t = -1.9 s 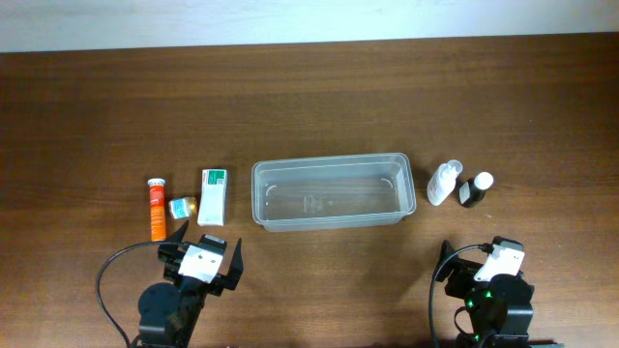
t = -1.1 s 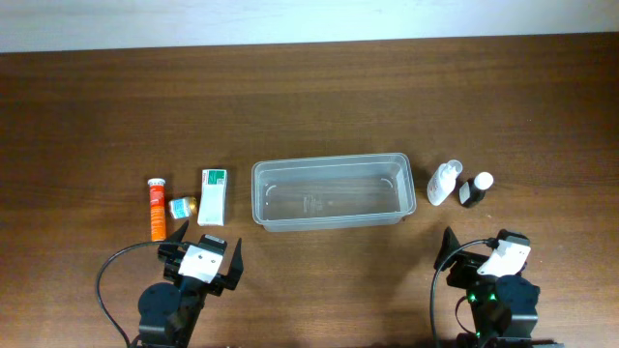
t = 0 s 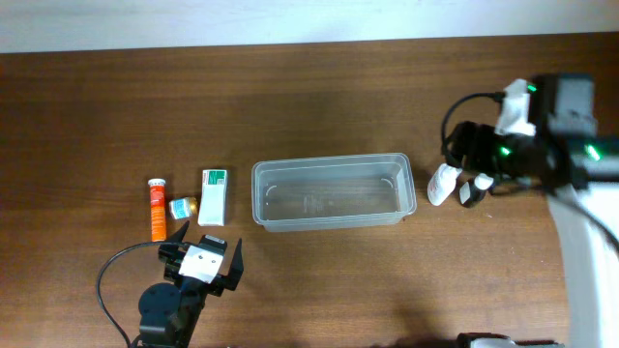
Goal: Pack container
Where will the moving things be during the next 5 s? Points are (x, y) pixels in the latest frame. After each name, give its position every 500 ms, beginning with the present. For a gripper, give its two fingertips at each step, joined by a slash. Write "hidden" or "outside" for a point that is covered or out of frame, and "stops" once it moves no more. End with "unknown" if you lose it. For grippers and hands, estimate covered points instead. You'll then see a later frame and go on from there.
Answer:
white squeeze bottle: (444, 183) (444, 183) (443, 183) (428, 181) (406, 177) (387, 178) stops
robot's right gripper: (443, 147)/(485, 159) (433, 167)/(460, 176) (443, 167)/(455, 171) (445, 160)/(449, 161) (411, 149)/(416, 149) (383, 166)/(387, 166) (379, 170)/(383, 170) (380, 163)/(400, 165) (427, 146)/(454, 149) (482, 165)/(506, 175) (470, 177)/(487, 184)

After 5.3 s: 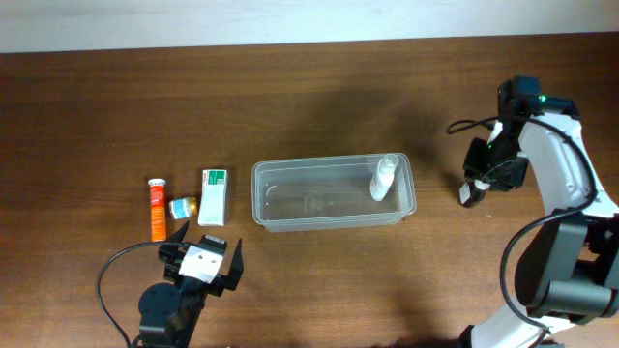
dark bottle with white cap: (475, 190) (480, 187) (483, 186) hidden (356, 180) stops
robot's left gripper: (190, 224)/(238, 240) (190, 224)/(238, 240) (190, 224)/(238, 240) (190, 224)/(238, 240) (190, 224)/(238, 240) (190, 224)/(238, 240) (190, 224)/(238, 240) (190, 224)/(238, 240) (190, 224)/(238, 240) (188, 219)/(237, 236) (84, 216)/(154, 204)
robot's right gripper: (468, 181)/(484, 187) (473, 186)/(479, 188) (469, 167)/(477, 169) (385, 173)/(392, 173) (350, 177)/(357, 178) (350, 176)/(356, 177) (349, 174)/(358, 177) (354, 158)/(373, 163) (484, 123)/(531, 158) (532, 143)/(575, 187) (530, 143)/(573, 186)

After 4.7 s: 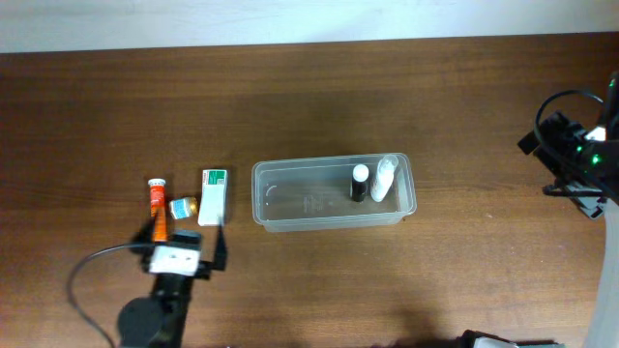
orange tube with white cap: (158, 211) (158, 211) (158, 211) (158, 211) (158, 211) (158, 211) (155, 211) (150, 211) (165, 169) (241, 153) (295, 171)
robot's left gripper: (162, 207)/(218, 216) (65, 205)/(137, 190) (78, 207)/(131, 189) (102, 204)/(149, 187) (111, 215)/(154, 199) (130, 208)/(169, 200) (136, 212)/(166, 206) (148, 211)/(155, 210) (142, 169)/(152, 168) (267, 138)/(273, 147) (306, 165)/(307, 175)

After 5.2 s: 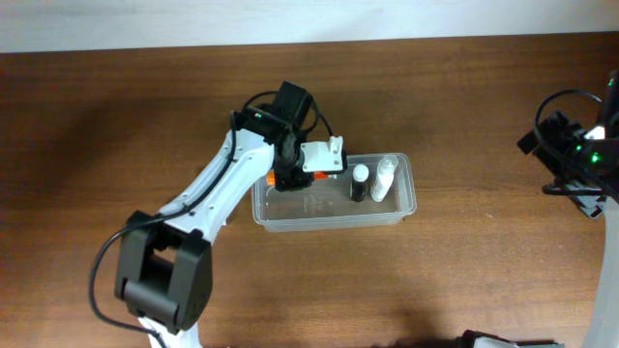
white squeeze bottle: (384, 178) (384, 178) (384, 178) (386, 181) (391, 190) (398, 199) (402, 200) stops
dark bottle with white cap: (360, 183) (360, 183) (360, 183) (360, 183) hidden hidden (339, 203) stops
orange tube with white cap: (301, 177) (306, 192) (324, 204) (347, 212) (361, 219) (359, 225) stops
clear plastic container: (334, 191) (334, 191) (334, 191) (334, 194) (338, 200) (341, 205) stops
robot's left gripper: (309, 171)/(309, 181) (312, 188)/(312, 198) (328, 204)/(328, 214) (359, 207)/(359, 217) (368, 207)/(369, 222) (367, 188)/(369, 233) (357, 164)/(365, 212) (321, 149)/(347, 191) (241, 157)/(287, 165) (153, 185)/(200, 173) (159, 217)/(200, 202)

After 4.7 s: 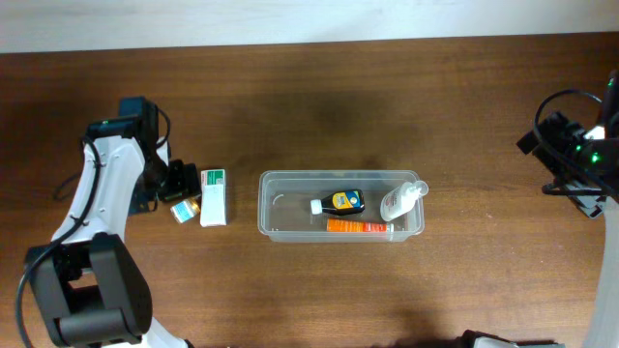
small jar with gold lid: (185, 210) (186, 210) (186, 210) (182, 206) (181, 180) hidden hidden hidden hidden (286, 195) (286, 195)
robot's left gripper: (152, 210)/(196, 197) (164, 222)/(200, 206) (167, 217)/(198, 203) (172, 217)/(193, 208) (177, 178)/(201, 171) (294, 169)/(319, 172) (316, 195)/(339, 199) (290, 204)/(313, 207) (280, 203)/(320, 205) (193, 169)/(243, 159) (197, 206)/(240, 198)

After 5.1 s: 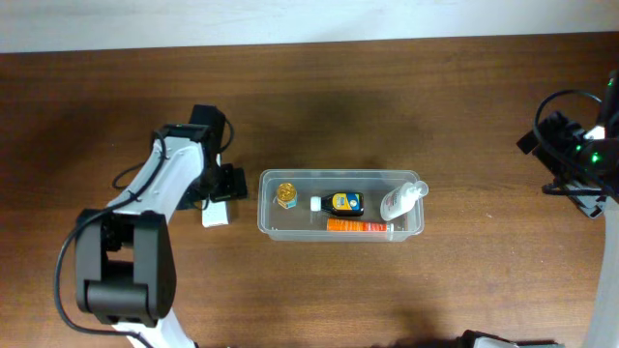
white and green box: (214, 198) (208, 186) (248, 166) (306, 185) (301, 220) (303, 226) stops
robot's left gripper: (194, 205)/(236, 197) (202, 206)/(221, 203) (216, 141)/(233, 146) (295, 176)/(301, 194) (299, 180)/(305, 223) (293, 161)/(315, 205) (284, 158)/(310, 205) (279, 157)/(306, 203) (191, 163)/(238, 206) (173, 230)/(224, 259) (192, 239)/(237, 265)

